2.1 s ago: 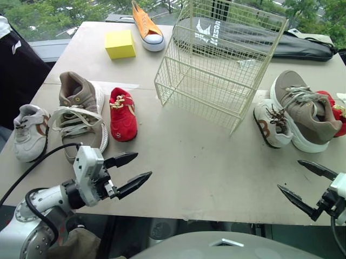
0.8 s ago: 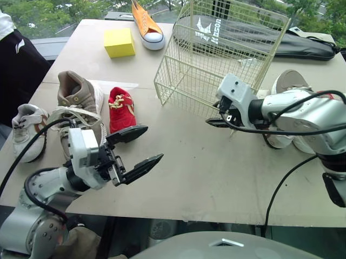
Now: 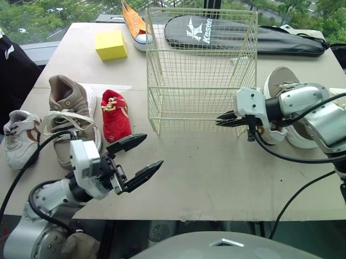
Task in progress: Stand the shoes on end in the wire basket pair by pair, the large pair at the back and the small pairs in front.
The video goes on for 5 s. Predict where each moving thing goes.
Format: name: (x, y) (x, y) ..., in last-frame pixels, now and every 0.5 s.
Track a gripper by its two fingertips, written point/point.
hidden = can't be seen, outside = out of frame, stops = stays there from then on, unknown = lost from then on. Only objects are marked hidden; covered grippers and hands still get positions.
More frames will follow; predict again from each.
cream wire basket: (201, 69) (205, 69) (208, 69) (209, 69) (209, 69) (208, 69) (208, 69) (207, 69) (204, 68) (205, 65) (206, 64)
large beige sneaker: (297, 107) (300, 108) (303, 109) (304, 110) (304, 110) (304, 107) (304, 95) (304, 84) (319, 23) (214, 12) (192, 59)
large beige sneaker: (74, 121) (76, 119) (79, 116) (80, 116) (79, 116) (79, 116) (78, 117) (77, 118) (76, 119) (72, 119) (72, 118)
small white shoe with white laces: (22, 139) (25, 136) (28, 133) (30, 132) (30, 133) (30, 133) (29, 134) (28, 135) (26, 137) hidden (22, 134)
left gripper: (147, 135)/(164, 161) (164, 127)/(178, 154) (181, 118)/(192, 147) (193, 114)/(203, 143) (201, 113)/(212, 142) (208, 111)/(218, 139) (207, 107)/(219, 135) (207, 103)/(219, 130) (179, 55)/(195, 65) outside (161, 32)/(165, 37)
right gripper: (217, 118)/(216, 124) (253, 112)/(240, 125) (289, 106)/(264, 125) (313, 110)/(284, 128) (330, 122)/(299, 132) (342, 129)/(313, 133) (338, 116)/(319, 120) (334, 104)/(325, 107) outside (305, 0)/(297, 3) (278, 13)/(270, 34)

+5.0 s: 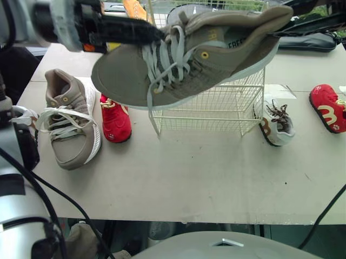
large beige sneaker: (192, 59) (202, 75) (210, 58) (199, 35) (206, 34) (217, 28) (234, 16) (235, 26) (223, 37) stops
left gripper: (161, 32)/(165, 37) (172, 74)/(175, 79) (180, 53)/(183, 57) (181, 10)/(185, 14) (178, 5)/(192, 11) (164, 37)/(184, 49) (151, 92)/(174, 112) (149, 86)/(172, 107) (146, 82)/(171, 105) (118, 83)/(141, 94) (95, 90)/(114, 94)
right gripper: (278, 13)/(270, 34) (272, 11)/(265, 42) (279, 3)/(264, 45) (242, 12)/(227, 20) (227, 8)/(223, 13) outside outside (257, 1)/(253, 7) (261, 6)/(245, 37) (266, 34)/(256, 74) (263, 59)/(256, 105)

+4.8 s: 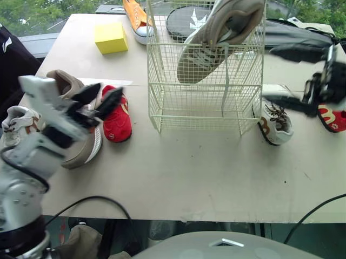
cream wire basket: (205, 64) (209, 65) (213, 65) (216, 66) (219, 66) (221, 66) (221, 66) (220, 66) (218, 66) (215, 65) (214, 66)
large beige sneaker: (222, 37) (225, 37) (229, 38) (232, 39) (235, 40) (238, 42) (238, 42) (238, 42) (235, 41) (233, 41) (231, 41)
large beige sneaker: (73, 118) (75, 116) (78, 115) (110, 91) (150, 61) (190, 30) (196, 24) (195, 24) (192, 24) (187, 24) (187, 25)
small white shoe with brown laces: (274, 120) (276, 122) (278, 123) (280, 124) (281, 125) (282, 126) (281, 125) (281, 125) (279, 124) (278, 123) (277, 123)
small white shoe with white laces: (21, 135) (25, 133) (29, 131) (32, 129) (33, 126) (35, 124) (34, 124) (34, 124) (32, 126) (29, 129) (29, 130)
left gripper: (101, 84)/(123, 88) (87, 99)/(100, 103) (73, 114)/(78, 117) (100, 90)/(104, 93) (138, 56)/(141, 59) (175, 22)/(179, 25) (165, 14)/(185, 22) (145, 21)/(175, 32) (158, 32)/(167, 34) (144, 46)/(166, 60) (140, 51)/(167, 67)
right gripper: (269, 51)/(262, 96) (253, 71)/(247, 118) (237, 91)/(232, 140) (255, 84)/(240, 132) (281, 71)/(255, 115) (307, 58)/(270, 99) (308, 49)/(271, 89) (298, 38)/(265, 78) (284, 7)/(267, 15) outside outside

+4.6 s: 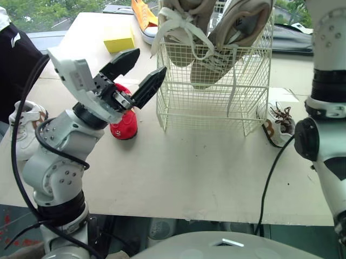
cream wire basket: (215, 65) (213, 66) (212, 66) (214, 66) (217, 66) (218, 67) (219, 71) (221, 73) (221, 74) (218, 72) (218, 69)
large beige sneaker: (232, 40) (231, 41) (230, 41) (232, 41) (236, 41) (239, 42) (241, 44) (242, 45) (243, 46) (240, 43) (240, 38)
large beige sneaker: (187, 24) (187, 25) (187, 26) (189, 25) (192, 23) (192, 25) (186, 31) (188, 34) (189, 35) (184, 35) (185, 35)
small white shoe with white laces: (29, 129) (29, 130) (29, 131) (30, 130) (32, 128) (33, 127) (35, 128) (38, 127) (38, 128) (32, 131) (31, 131)
left gripper: (139, 49)/(166, 67) (141, 51)/(167, 68) (142, 53)/(169, 68) (155, 36)/(174, 46) (171, 13)/(181, 18) (175, 7)/(179, 10) (171, 23)/(175, 27) (175, 28)/(179, 32) (180, 51)/(185, 58) (176, 85)/(189, 102) (176, 87)/(190, 106)
right gripper: outside outside (257, 0)/(253, 2) (271, 18)/(257, 34) (290, 41)/(262, 75) (303, 55)/(267, 98) (301, 56)/(265, 99) (294, 56)/(259, 97) (298, 37)/(263, 72) (277, 23)/(251, 37) (272, 19)/(265, 22)

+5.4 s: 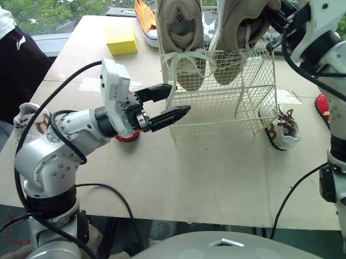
cream wire basket: (218, 69) (217, 69) (222, 69) (219, 70) (217, 71) (219, 70) (217, 70) (226, 68) stops
large beige sneaker: (240, 33) (239, 38) (244, 39) (240, 39) (237, 39) (239, 39) (237, 39) (250, 38) stops
large beige sneaker: (183, 39) (181, 40) (186, 40) (183, 41) (180, 41) (182, 40) (180, 40) (196, 39) stops
small white shoe with brown laces: (281, 125) (279, 125) (283, 126) (280, 125) (278, 125) (300, 117) (305, 108) (258, 119) (241, 105) (230, 48) (235, 35)
small white shoe with white laces: (32, 131) (31, 132) (37, 128) (36, 130) (34, 132) (36, 131) (33, 133) (38, 127) stops
left gripper: (177, 87)/(191, 106) (177, 90)/(191, 107) (198, 100)/(209, 127) (214, 108)/(222, 138) (215, 112)/(222, 141) (210, 106)/(217, 134) (220, 82)/(226, 103) (240, 93)/(241, 113) (226, 99)/(228, 110) (216, 57)/(219, 61) (217, 39)/(221, 44)
right gripper: (272, 3)/(265, 9) (269, 21)/(247, 43) (324, 75)/(304, 90) (328, 123)/(304, 134) (304, 139)/(285, 146) (288, 136)/(279, 138) outside (275, 99)/(284, 119) (246, 98)/(265, 119) outside (299, 21)/(275, 45)

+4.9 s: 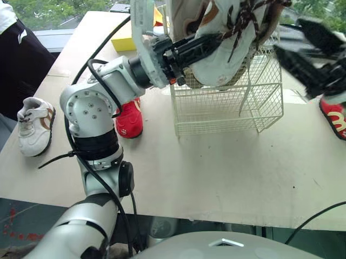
cream wire basket: (225, 68) (226, 68) (226, 68) (224, 67) (222, 67) (223, 67) (223, 67) (206, 74) (196, 78) (198, 79) (201, 79)
large beige sneaker: (248, 38) (248, 38) (248, 38) (245, 37) (242, 37) (244, 37) (243, 37) (235, 37) (231, 38) (234, 38) (239, 40)
large beige sneaker: (195, 39) (195, 39) (195, 39) (192, 38) (189, 38) (191, 38) (190, 38) (179, 39) (172, 39) (175, 39) (179, 40)
small white shoe with brown laces: (230, 35) (254, 33) (279, 31) (297, 30) (251, 69) (248, 71) (245, 71) (226, 79) (214, 84) (216, 85) (219, 86)
small white shoe with white laces: (36, 126) (36, 126) (36, 126) (34, 127) (31, 128) (33, 127) (32, 128) (30, 130) (30, 130) (32, 123) (39, 95)
left gripper: (219, 35)/(223, 38) (208, 55)/(216, 67) (197, 76)/(209, 96) (188, 89)/(204, 116) (192, 87)/(209, 113) (189, 93)/(205, 118) (187, 96)/(203, 120) (175, 99)/(191, 122) (118, 104)/(130, 115) (51, 103)/(57, 103) (48, 87)/(54, 88)
right gripper: (298, 20)/(273, 46) (301, 23)/(284, 41) (304, 26)/(295, 36) (307, 32)/(304, 37) (259, 66)/(256, 80) (268, 58)/(259, 84) (286, 62)/(271, 91) (268, 81)/(257, 111) (245, 80)/(238, 123) (241, 68)/(235, 126) (247, 82)/(242, 137)

